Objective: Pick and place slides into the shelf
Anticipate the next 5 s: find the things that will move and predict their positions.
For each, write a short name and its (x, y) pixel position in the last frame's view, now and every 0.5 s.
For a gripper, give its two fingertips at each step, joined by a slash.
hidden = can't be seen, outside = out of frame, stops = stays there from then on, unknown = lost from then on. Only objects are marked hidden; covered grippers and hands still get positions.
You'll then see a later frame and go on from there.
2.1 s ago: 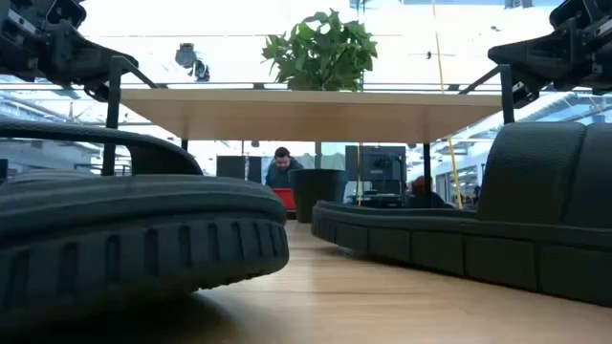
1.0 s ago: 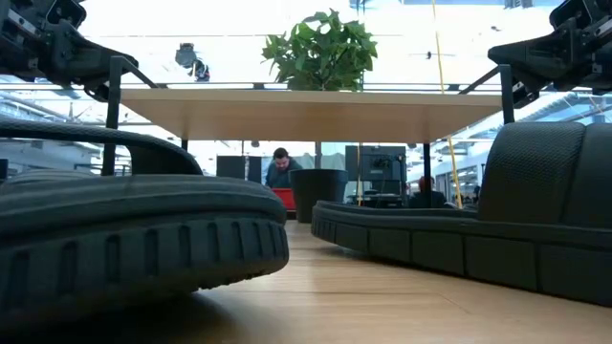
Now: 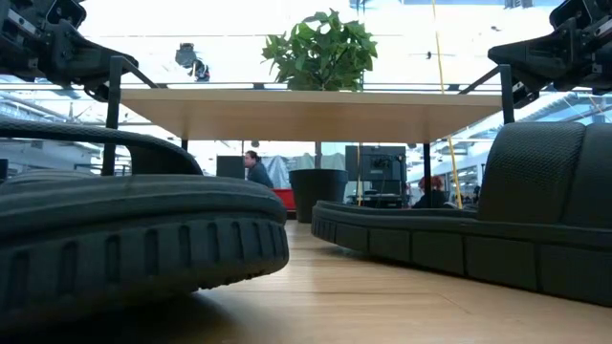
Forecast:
robot's left gripper: (136, 66)/(134, 64) (136, 66)/(134, 64) (136, 66)/(134, 64) (138, 49)/(136, 46) (130, 56)/(130, 54) (89, 109)/(90, 107) (85, 138)/(89, 133) (77, 153)/(89, 137) (80, 156)/(86, 146) (86, 154)/(94, 148) (78, 160)/(89, 148)
robot's right gripper: (491, 60)/(491, 60) (491, 60)/(491, 60) (491, 59)/(491, 59) (491, 60)/(491, 60) (490, 69)/(490, 69) stops

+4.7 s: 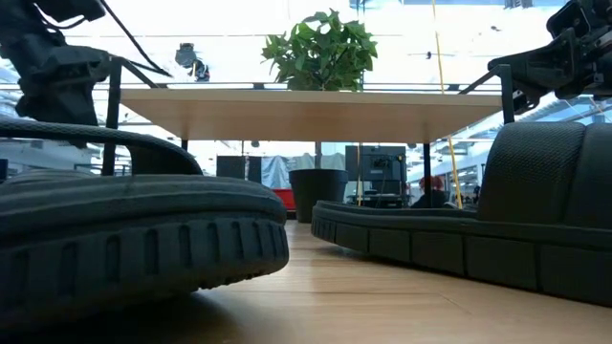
black slide sandal: (55, 199) (55, 199) (55, 199) (52, 193) (55, 167) (91, 109) (166, 49) (235, 2) (235, 7) (218, 37) (207, 57)
robot's left gripper: (86, 147)/(97, 139) (72, 172)/(83, 160) (60, 188)/(73, 179) (44, 194)/(45, 190) (52, 153)/(53, 153) (87, 89)/(87, 89) outside outside outside (209, 10)/(209, 10) (205, 43)/(205, 43)

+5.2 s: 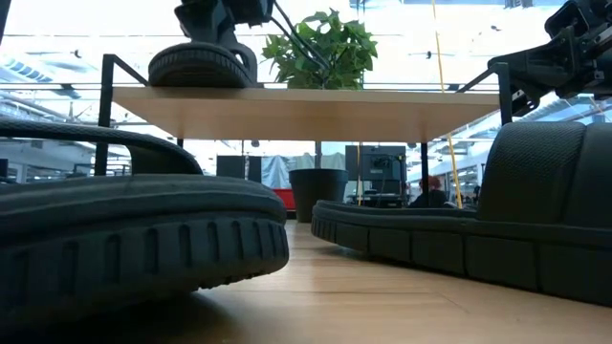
robot's left gripper: (206, 61)/(206, 60) (210, 79)/(204, 68) (217, 90)/(201, 63) (229, 71)/(214, 50) outside (202, 2)/(202, 2) (164, 29)/(164, 29) (119, 52)/(119, 52) (108, 61)/(107, 61) (99, 65)/(97, 64) (118, 75)/(116, 75)
robot's right gripper: (490, 71)/(490, 71) (490, 71)/(490, 71) (490, 71)/(490, 71) (490, 71)/(490, 71) (492, 70)/(492, 70) (493, 71)/(493, 71) (493, 70)/(493, 70) (493, 71)/(493, 71) (492, 68)/(492, 68) (490, 55)/(490, 55) (490, 44)/(490, 44)

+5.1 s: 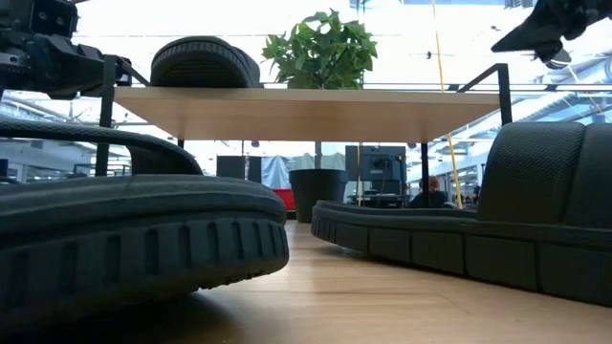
black slide sandal: hidden hidden hidden hidden hidden hidden hidden hidden hidden (531, 107) (515, 99)
robot's left gripper: (120, 74)/(117, 73) (123, 57)/(121, 57) (126, 29)/(126, 29) (129, 51)/(127, 51) (129, 58)/(127, 58) (129, 69)/(128, 69) (129, 69)/(128, 69) (127, 67)/(127, 68) (130, 67)/(128, 67) (132, 57)/(129, 58) (131, 57)/(130, 57)
robot's right gripper: (493, 48)/(493, 48) (531, 86)/(531, 86) (534, 127)/(534, 127) (556, 162)/(556, 162) (557, 155)/(544, 161) (566, 157)/(540, 173) (589, 172)/(560, 194) (608, 178)/(581, 197) outside (577, 115)/(577, 115) (522, 48)/(522, 48)

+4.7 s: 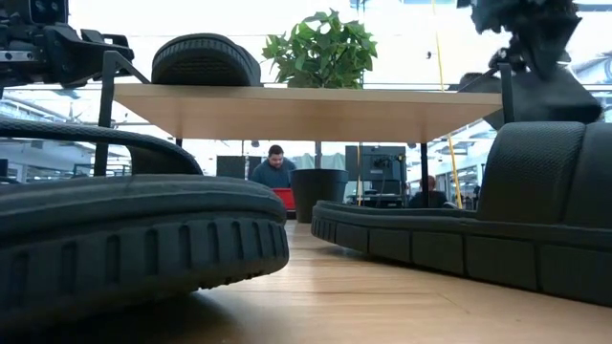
black slide sandal: (531, 107) (504, 94) (472, 55) (440, 15) (428, 41) (421, 56) (417, 63) stops
robot's right gripper: (545, 80)/(544, 81) (512, 67)/(511, 67) (485, 59)/(485, 59) outside (428, 14)/(428, 14) (414, 28)/(414, 28) (408, 60)/(407, 61) (397, 54)/(389, 69) (398, 32)/(391, 46) (444, 35)/(443, 35) (464, 68)/(464, 68)

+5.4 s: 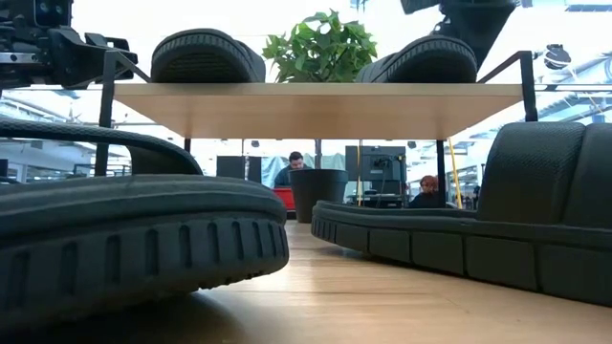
black slide sandal: (417, 62) (410, 61) (404, 60) stops
robot's left gripper: (136, 61)/(133, 62) (136, 62)/(133, 62) (136, 62)/(133, 62) (140, 43)/(138, 43) (130, 7)/(128, 7) (135, 10)/(133, 10) (136, 17)/(133, 16) (136, 19)/(133, 18) (136, 21)/(134, 20) (136, 21)/(134, 20) outside
robot's right gripper: (466, 82)/(466, 82) (456, 78)/(456, 78) (465, 72)/(465, 72) outside (527, 21)/(527, 21) (536, 87)/(536, 87) (515, 95)/(515, 95) (511, 102)/(511, 102) (510, 104)/(510, 104) (504, 100)/(504, 100) (559, 10)/(559, 10)

